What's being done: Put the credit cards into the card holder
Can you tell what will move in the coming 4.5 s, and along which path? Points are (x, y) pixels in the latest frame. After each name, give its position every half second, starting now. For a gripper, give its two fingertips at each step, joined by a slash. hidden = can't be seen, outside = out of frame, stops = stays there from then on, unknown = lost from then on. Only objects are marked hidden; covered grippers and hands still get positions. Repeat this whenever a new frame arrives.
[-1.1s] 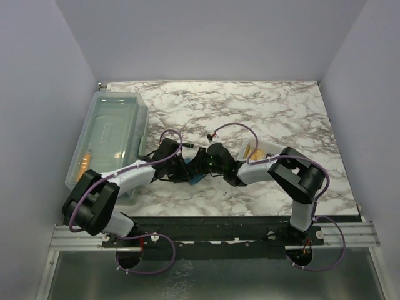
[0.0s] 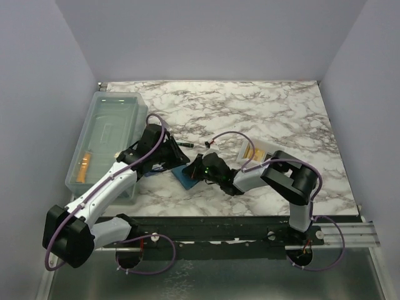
blue card holder: (186, 176) (178, 180) (173, 182) (174, 180) (182, 182) (192, 185) (198, 180) (203, 176) (206, 173) (206, 173)
robot's left gripper: (186, 162)/(189, 160) (176, 164)/(179, 162) (167, 176)/(173, 173) (165, 180)/(170, 177) (168, 178)/(173, 175) (173, 173)/(184, 167) (181, 172)/(194, 165) (190, 157)/(201, 151) (192, 137)/(203, 132) (165, 93)/(183, 97)
robot's right gripper: (186, 174)/(186, 174) (180, 178)/(180, 178) (176, 179)/(176, 179) (178, 179)/(178, 179) (188, 183)/(188, 183) (196, 177)/(204, 177) (214, 162)/(231, 161) (218, 186)/(236, 186) (196, 152)/(213, 149) (253, 80)/(281, 76)

